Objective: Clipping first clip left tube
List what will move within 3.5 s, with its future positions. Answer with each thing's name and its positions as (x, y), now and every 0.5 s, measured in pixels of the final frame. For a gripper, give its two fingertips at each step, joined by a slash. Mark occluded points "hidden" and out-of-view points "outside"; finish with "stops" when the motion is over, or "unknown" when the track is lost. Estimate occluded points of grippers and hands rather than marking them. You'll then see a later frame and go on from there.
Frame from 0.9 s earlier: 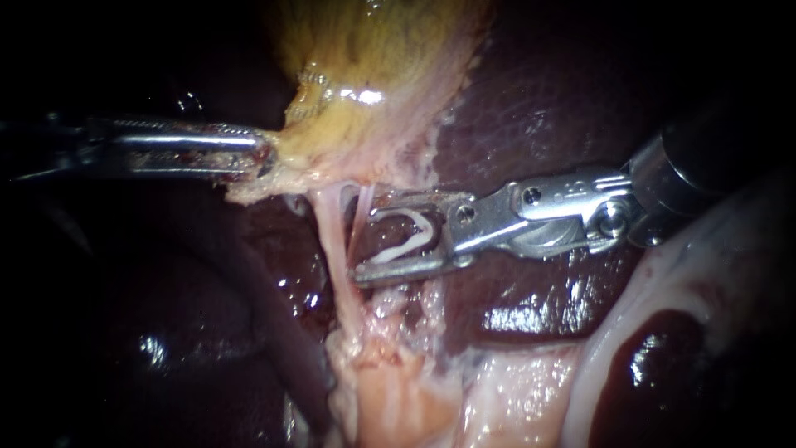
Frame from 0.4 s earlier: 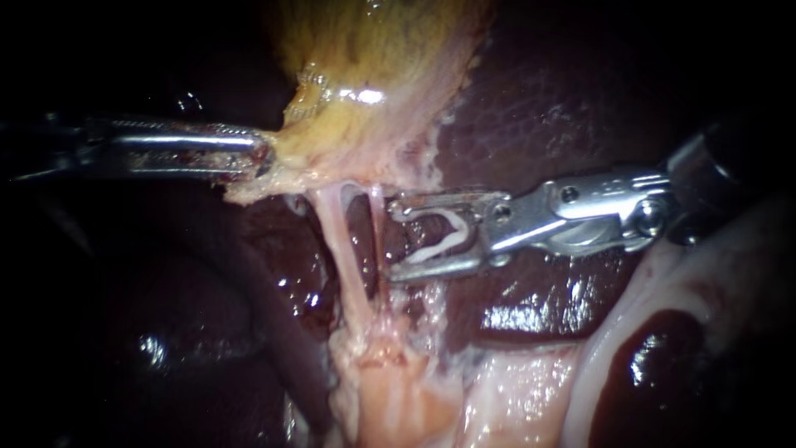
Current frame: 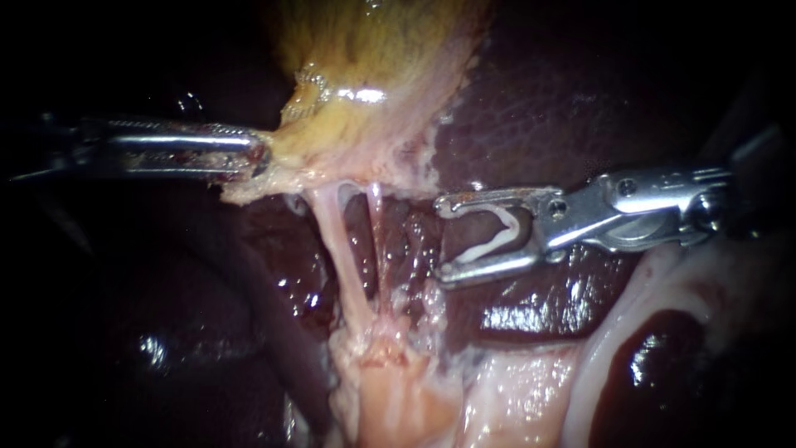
white surgical clip: (490, 231) (469, 259) (428, 277) (398, 285) (371, 291) (335, 324) (325, 353) (321, 352)
thick pale pink tube: (345, 258) (345, 258) (343, 258) (342, 258) (338, 259) (333, 266) (326, 279) (325, 279)
thin reddish tube: (382, 250) (382, 250) (383, 250) (383, 250) (381, 251) (377, 257) (372, 268) (369, 268)
right gripper: (439, 205)/(439, 279) (414, 228)/(410, 306) (380, 249)/(372, 321) (355, 260)/(344, 326) (332, 267)/(320, 331) (295, 301)/(287, 367) (280, 331)/(275, 396) (276, 336)/(270, 387)

